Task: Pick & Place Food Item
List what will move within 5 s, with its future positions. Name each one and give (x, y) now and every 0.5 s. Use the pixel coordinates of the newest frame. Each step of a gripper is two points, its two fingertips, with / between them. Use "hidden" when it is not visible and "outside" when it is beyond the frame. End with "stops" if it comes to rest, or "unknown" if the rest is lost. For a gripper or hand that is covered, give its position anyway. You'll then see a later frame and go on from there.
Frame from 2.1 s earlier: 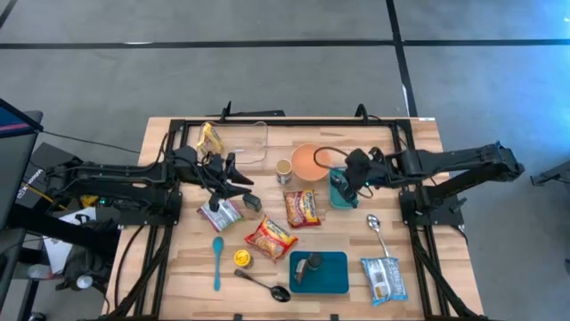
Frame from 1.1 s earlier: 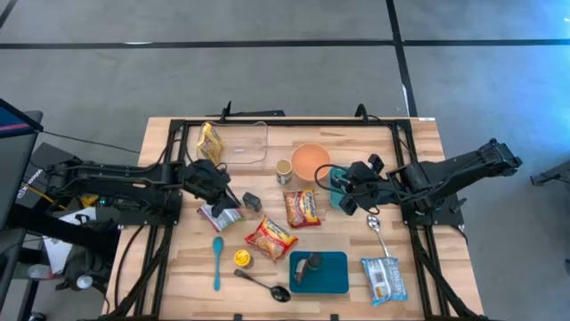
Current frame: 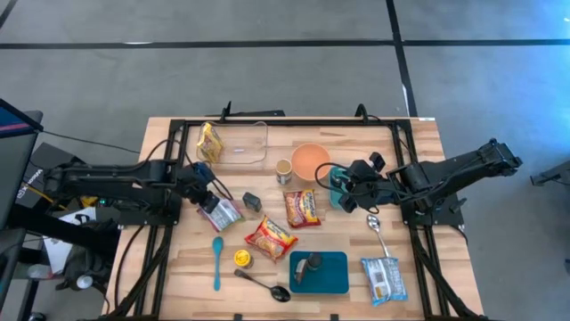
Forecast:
silver and green snack bag: (220, 213) (220, 213) (220, 213) (221, 212) (222, 212) (222, 212) (229, 210) (231, 212) stops
robot's left gripper: (217, 204)/(217, 204) (212, 210)/(212, 210) (209, 215)/(209, 215) (203, 211)/(205, 215) (198, 210)/(201, 219) (202, 210)/(206, 219) (209, 207)/(212, 215) (213, 216)/(214, 222) (211, 219)/(213, 226) (211, 216)/(213, 221) (213, 214)/(214, 218)

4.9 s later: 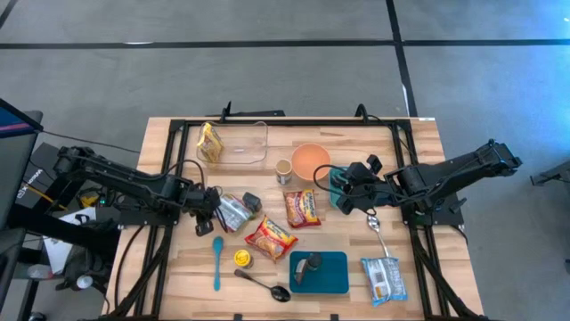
silver and green snack bag: (233, 213) (233, 213) (233, 213) (233, 213) (234, 213) (235, 215) (237, 215) (241, 213) (248, 209) (252, 190) (241, 157)
robot's left gripper: (213, 214)/(214, 217) (214, 211)/(215, 219) (215, 212)/(217, 220) (216, 214)/(217, 218) (217, 216)/(217, 216) (221, 215)/(221, 215) (222, 213)/(222, 213) (223, 215)/(223, 215) (231, 214)/(231, 214) (238, 188)/(238, 188) (225, 150)/(225, 150)

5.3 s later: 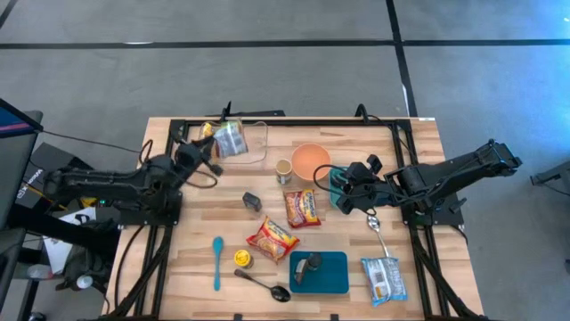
silver and green snack bag: (230, 140) (225, 136) (220, 133) (217, 131) (218, 132) (218, 134) stops
robot's left gripper: (216, 133)/(216, 133) (207, 121)/(207, 121) (205, 124)/(205, 124) (207, 128)/(207, 128) (207, 129)/(207, 129) (207, 131)/(207, 131) (209, 134)/(209, 134) stops

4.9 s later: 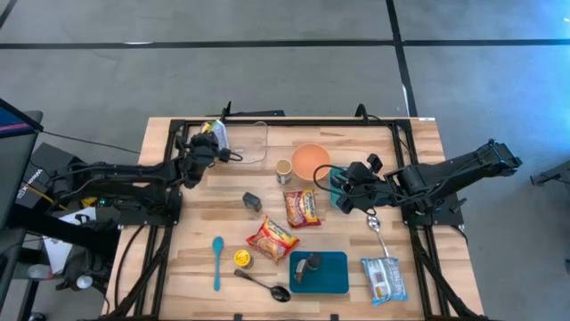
robot's left gripper: (207, 131)/(212, 132) (208, 129)/(215, 132) (205, 128)/(215, 131) (204, 127)/(215, 130) (207, 129)/(217, 132) (219, 127)/(226, 132) (236, 142)/(238, 145) (246, 162)/(246, 162) (250, 178)/(250, 178) (251, 183)/(251, 183) (249, 186)/(249, 186)
robot's right gripper: (337, 178)/(340, 174) (337, 178)/(340, 174) (337, 178)/(340, 174) (337, 178)/(340, 175) (337, 178)/(340, 175) (337, 178)/(340, 175) (337, 178)/(340, 175) (337, 178)/(340, 175) (337, 181)/(339, 177) (336, 189)/(338, 185) (336, 190)/(338, 186)

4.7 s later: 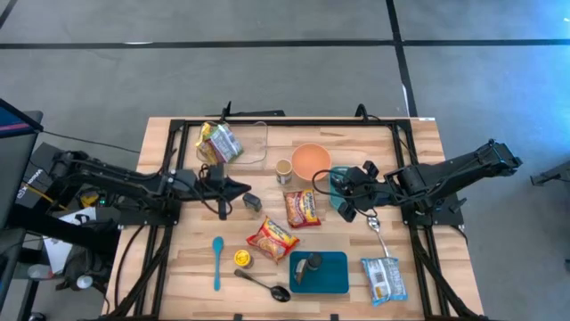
robot's left gripper: (251, 187)/(251, 187) (248, 188)/(248, 188) (251, 195)/(251, 196) (249, 192)/(249, 192) (247, 191)/(247, 191) (247, 192)/(247, 192) (247, 188)/(246, 194) (247, 185)/(246, 199) (249, 187)/(247, 201) (250, 191)/(248, 205) (250, 200)/(247, 211)

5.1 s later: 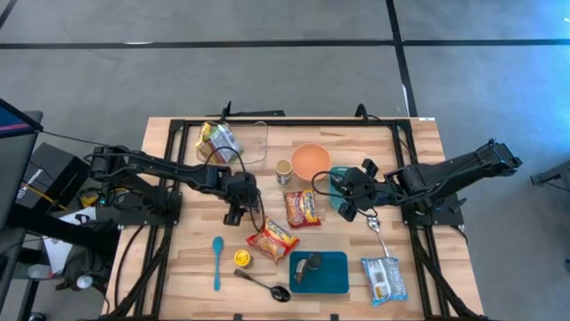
spice jar with black lid: (252, 202) (252, 202) (251, 202) (251, 202) (251, 202) (251, 202) (252, 202) (254, 202) (262, 202) (277, 201) (288, 201)
robot's left gripper: (250, 201)/(247, 211) (249, 202)/(248, 210) (249, 202)/(248, 210) (249, 203)/(248, 209) (249, 203)/(248, 209) (249, 203)/(248, 209) (252, 203)/(251, 209) (252, 202)/(251, 209) (257, 199)/(257, 205) (272, 197)/(272, 204) (285, 197)/(284, 204)
robot's right gripper: (336, 188)/(338, 184) (336, 188)/(338, 184) (335, 188)/(337, 184) (335, 188)/(337, 185) (335, 188)/(337, 185) (335, 188)/(337, 184) (335, 188)/(337, 185) (335, 188)/(337, 185) (324, 191)/(326, 187) (322, 191)/(324, 187) (321, 187)/(323, 183)

